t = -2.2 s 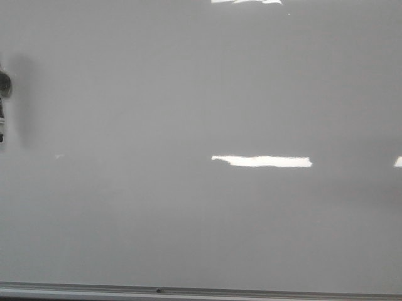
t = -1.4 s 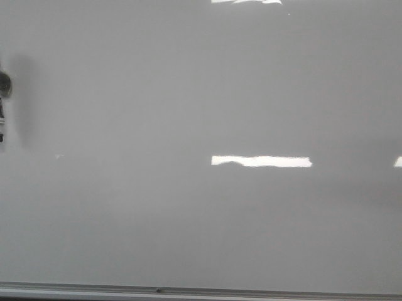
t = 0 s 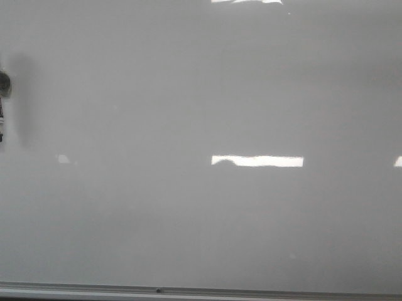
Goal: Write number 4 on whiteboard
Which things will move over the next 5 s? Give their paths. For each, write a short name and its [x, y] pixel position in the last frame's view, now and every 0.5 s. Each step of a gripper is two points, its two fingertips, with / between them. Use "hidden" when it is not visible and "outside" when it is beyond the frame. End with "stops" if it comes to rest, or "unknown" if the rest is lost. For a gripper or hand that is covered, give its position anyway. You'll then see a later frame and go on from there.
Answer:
black whiteboard marker with taped magnet: [3, 95] [3, 95] [3, 95] [3, 95] [3, 95] [4, 92] [9, 77] [14, 62] [33, 48] [104, 38] [175, 29]
left gripper: outside outside outside outside outside [13, 108]/[0, 109] outside outside outside outside [138, 51]/[124, 68]

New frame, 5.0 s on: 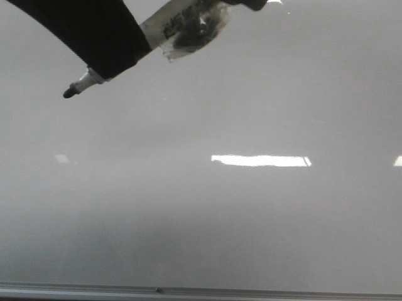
black whiteboard marker with taped magnet: [173, 29] [230, 23] [287, 16] [303, 17] [320, 17] [313, 37] [315, 74] [329, 85] [317, 62] [313, 138] [327, 71]
right gripper: outside outside outside outside [349, 10]/[357, 24] [330, 30]/[339, 42] [330, 71]/[341, 82] [346, 88]/[360, 98] [334, 64]/[347, 76] [334, 152]/[350, 161] [369, 83]/[377, 67]

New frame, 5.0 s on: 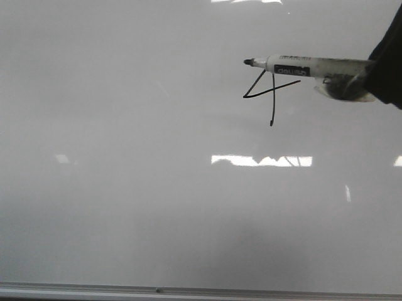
black whiteboard marker with taped magnet: [327, 71] [332, 70] [336, 68] [335, 67] [334, 68] hidden hidden hidden hidden hidden [13, 78]
left gripper: outside outside [316, 79]/[296, 104] [321, 88]/[302, 114] [316, 85]/[296, 110] outside outside outside outside outside [17, 80]/[9, 88]
right gripper: [368, 83]/[377, 68] [389, 78]/[392, 61] [401, 74]/[401, 54] [401, 71]/[401, 47] [401, 69]/[400, 44] outside outside outside outside outside outside

